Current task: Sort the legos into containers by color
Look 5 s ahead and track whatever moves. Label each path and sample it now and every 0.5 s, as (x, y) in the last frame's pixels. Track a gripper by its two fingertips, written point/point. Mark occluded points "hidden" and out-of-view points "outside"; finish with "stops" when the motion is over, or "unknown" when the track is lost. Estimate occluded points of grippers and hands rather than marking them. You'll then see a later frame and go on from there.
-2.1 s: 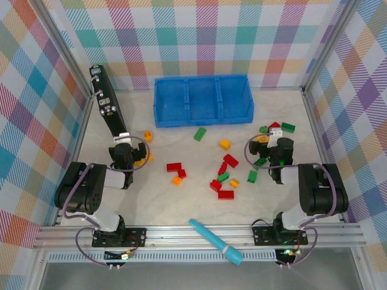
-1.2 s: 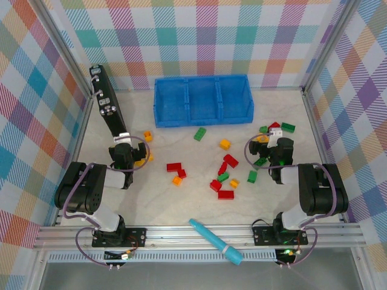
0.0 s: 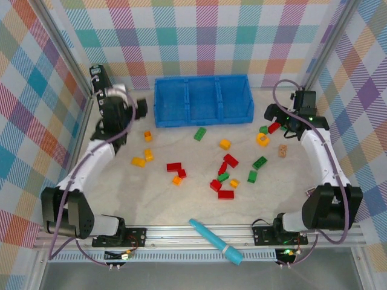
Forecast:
long green brick: (288, 127) (288, 127) (288, 127) (288, 128) (288, 129) (286, 110) hidden hidden (203, 110) hidden hidden
robot's left gripper: (118, 104)/(141, 101) (131, 101)/(155, 106) (128, 113)/(152, 121) (129, 113)/(153, 121) (128, 112)/(152, 119) (123, 113)/(148, 120) (119, 119)/(145, 127) (120, 119)/(145, 127) (125, 124)/(150, 131) (127, 131)/(151, 137) (125, 131)/(149, 136)
robot's right gripper: (271, 113)/(291, 122) (285, 111)/(302, 124) (281, 116)/(298, 125) (281, 123)/(297, 130) (285, 125)/(295, 129) (283, 113)/(295, 117) (219, 75)/(231, 73) (195, 98)/(205, 95) (193, 100)/(207, 95) (194, 108)/(210, 104) (173, 154)/(192, 151)

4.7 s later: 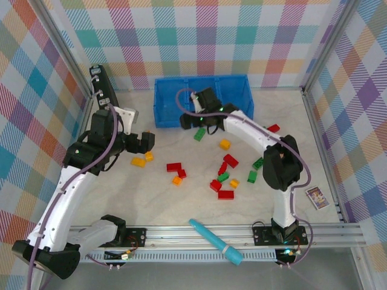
long red brick: (174, 167) (174, 167) (174, 167) (175, 167) (195, 148) hidden (231, 104) stops
robot's left gripper: (127, 131)/(151, 136) (124, 132)/(148, 137) (123, 133)/(147, 139) (121, 134)/(145, 139) (122, 134)/(146, 139) (126, 143)/(150, 144) (126, 140)/(149, 136) (132, 135)/(149, 131) (137, 136)/(151, 134) (140, 135)/(154, 132) (140, 137)/(150, 135)
robot's right gripper: (184, 122)/(201, 118) (168, 161)/(188, 159) (165, 165)/(184, 163) (171, 165)/(184, 162) (187, 155)/(199, 153) (225, 98)/(239, 97) (225, 94)/(239, 93) (224, 94)/(241, 93) (223, 82)/(242, 81) stops

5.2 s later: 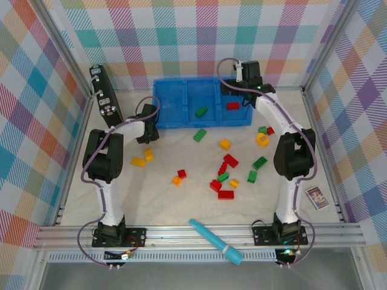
yellow ring-shaped brick: (262, 140) (262, 140) (262, 140) (262, 140) (262, 140) (262, 140) (262, 141) (259, 131) (222, 135) (133, 199) (90, 204)
short red brick: (216, 185) (216, 185) (216, 185) (216, 185) (216, 185) (216, 185) (216, 185) (216, 185) (217, 188) (224, 199) (224, 199)
long red brick: (226, 195) (226, 195) (226, 195) (226, 195) (226, 195) (226, 195) (226, 195) (226, 195) (228, 196) (236, 202) (236, 202)
robot's left gripper: (143, 139)/(150, 137) (141, 138)/(147, 136) (149, 110)/(156, 109) (165, 105)/(172, 103) (164, 102)/(178, 99) (159, 91)/(174, 87) (145, 96)/(162, 93) (152, 119)/(168, 119) (167, 119)/(180, 130) (163, 116)/(182, 128) (148, 120)/(170, 129)
robot's right gripper: (225, 86)/(244, 83) (249, 105)/(270, 107) (262, 128)/(280, 138) (260, 134)/(277, 145) (258, 133)/(275, 143) (253, 133)/(269, 140) (256, 135)/(268, 139) (254, 130)/(264, 133) (229, 105)/(237, 106) (210, 126)/(222, 126) (242, 136)/(263, 140)

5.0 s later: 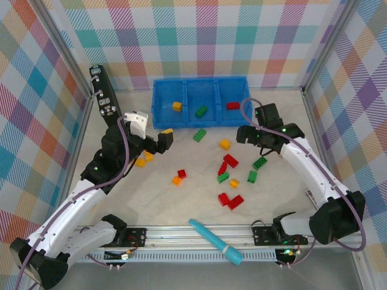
long red brick: hidden (273, 129) (273, 129) (271, 129) (268, 130) (268, 130) (267, 129) (265, 126) (259, 106) hidden hidden
robot's left gripper: (148, 121)/(170, 129) (142, 121)/(165, 127) (143, 118)/(166, 122) (139, 117)/(162, 121) (139, 117)/(162, 121) (140, 118)/(162, 121) (140, 118)/(162, 121) (140, 118)/(162, 121) (142, 120)/(163, 122) (144, 119)/(165, 121) (148, 114)/(169, 114)
robot's right gripper: (242, 136)/(263, 139) (273, 124)/(291, 135) (270, 120)/(283, 132) (267, 119)/(279, 127) (266, 126)/(279, 133) (266, 125)/(277, 133) (260, 127)/(270, 134) (263, 126)/(268, 130) (261, 108)/(268, 111) (236, 80)/(243, 80) (230, 96)/(236, 96)

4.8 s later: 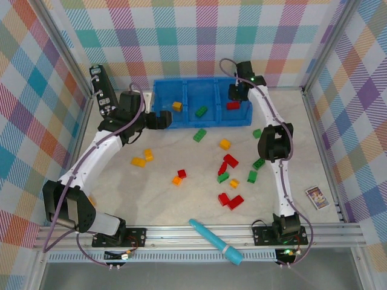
long red brick: hidden (232, 105) (231, 109) (231, 112) (230, 116) stops
small green brick: (258, 134) (258, 134) (258, 134) (258, 134) (258, 134) hidden hidden hidden hidden (212, 118) (212, 118)
robot's left gripper: (147, 116)/(167, 116) (150, 115)/(170, 115) (150, 116)/(171, 115) (160, 118)/(178, 117) (162, 119)/(179, 117) (158, 115)/(177, 114) (153, 117)/(173, 119) (155, 127)/(174, 130) (173, 140)/(192, 146) (186, 135)/(202, 142) (192, 132)/(206, 138)
robot's right gripper: (232, 95)/(238, 96) (226, 99)/(236, 99) (235, 101)/(253, 97) (250, 129)/(267, 125) (250, 133)/(264, 130) (255, 133)/(261, 132) (232, 105)/(237, 104) (202, 101)/(207, 99) (197, 108)/(206, 104) (209, 98)/(219, 93) (254, 116)/(266, 116)

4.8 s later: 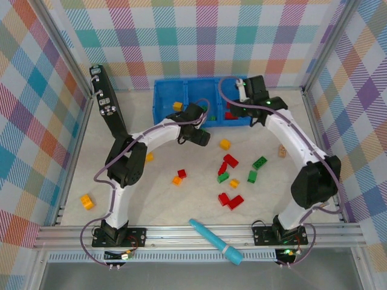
long green brick: (200, 135) hidden hidden hidden hidden hidden hidden (200, 117) stops
long green brick: (260, 163) (260, 163) (260, 163) (260, 163) (261, 163) (262, 163) (263, 162) (260, 143) (252, 94) (211, 94) (203, 105)
robot's left gripper: (189, 133)/(204, 140) (193, 136)/(205, 141) (198, 137)/(204, 140) (194, 141)/(199, 143) (202, 109)/(208, 111) (199, 110)/(205, 113) (193, 107)/(209, 113) (179, 93)/(199, 99) (153, 132)/(173, 136) (127, 152)/(151, 151) (88, 183)/(112, 169)
robot's right gripper: (235, 107)/(246, 105) (262, 124)/(275, 126) (258, 135)/(272, 139) (256, 162)/(269, 169) (253, 163)/(267, 170) (255, 164)/(265, 170) (258, 163)/(265, 166) (261, 151)/(267, 153) (246, 99)/(252, 99) (205, 96)/(211, 94) (196, 104)/(206, 100)

